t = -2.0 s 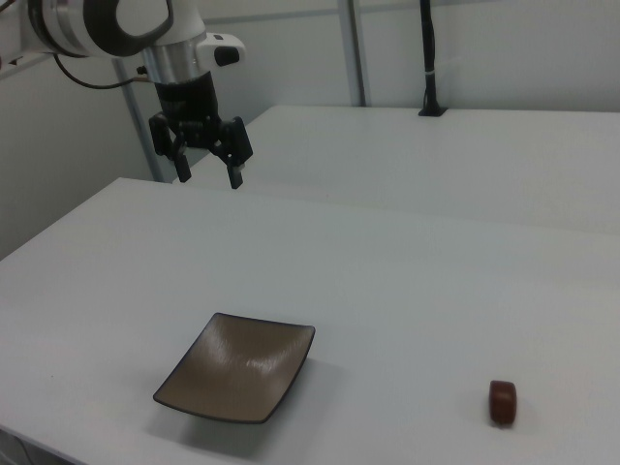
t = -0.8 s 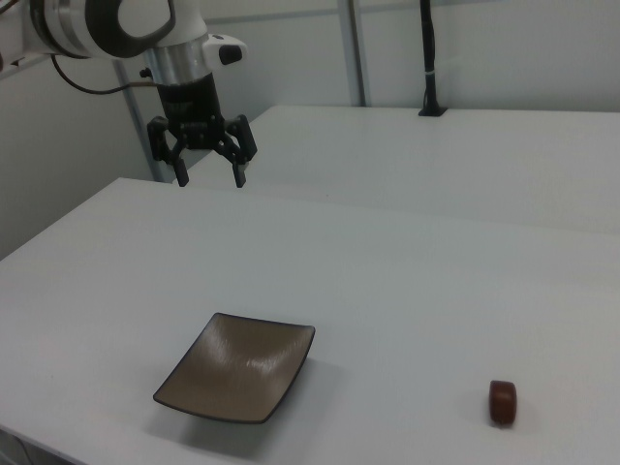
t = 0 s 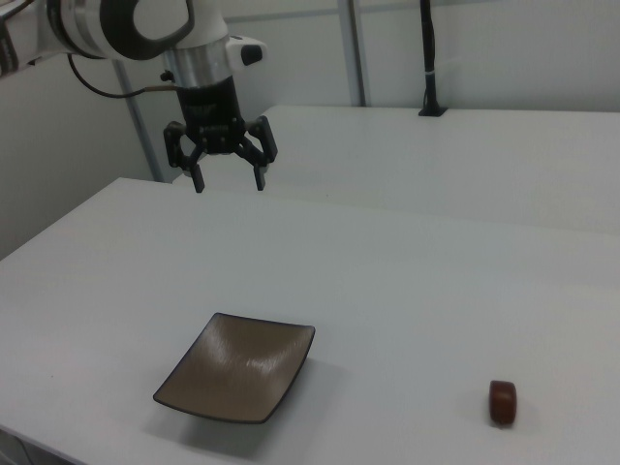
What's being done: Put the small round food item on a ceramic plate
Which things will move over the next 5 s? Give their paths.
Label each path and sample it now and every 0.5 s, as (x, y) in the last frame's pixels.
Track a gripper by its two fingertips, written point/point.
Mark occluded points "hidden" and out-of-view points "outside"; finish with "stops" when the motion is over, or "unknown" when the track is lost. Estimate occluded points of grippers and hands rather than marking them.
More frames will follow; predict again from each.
small dark brown food item: (503, 402) (503, 402) (503, 402) (503, 402) (503, 402) (503, 402) (500, 402) (496, 401) (491, 400) (425, 335) (357, 285)
gripper: (259, 188)/(203, 191) (309, 204)/(254, 203) (392, 231)/(335, 229) (467, 271)/(408, 271) (502, 321)/(442, 317) (525, 360)/(465, 354) (525, 395)/(466, 387) (514, 405)/(482, 400) (510, 404)/(487, 401) (461, 353)/(438, 349) (363, 275)/(341, 272)

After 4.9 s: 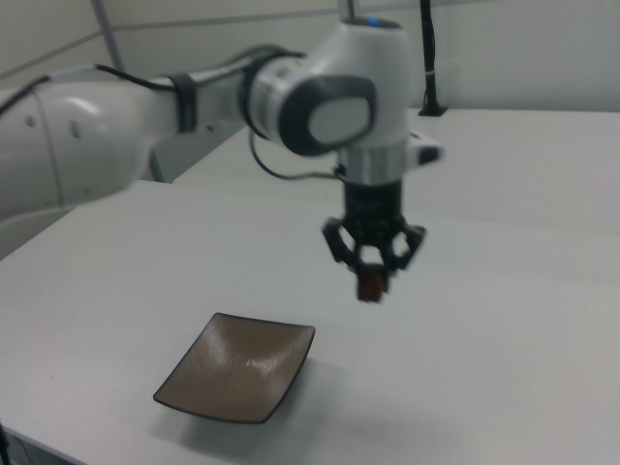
small dark brown food item: (371, 283) (308, 294) (245, 306) (223, 322) (234, 342) (245, 362) (249, 369) stops
gripper: (387, 289)/(364, 286) (283, 257)/(261, 255) (231, 297)/(209, 293) (240, 340)/(220, 336) (256, 360)/(237, 356) (264, 370)/(245, 366) (269, 371)/(239, 363) (269, 328)/(225, 318) (239, 225)/(197, 215) (223, 186)/(180, 177) (239, 170)/(193, 165)

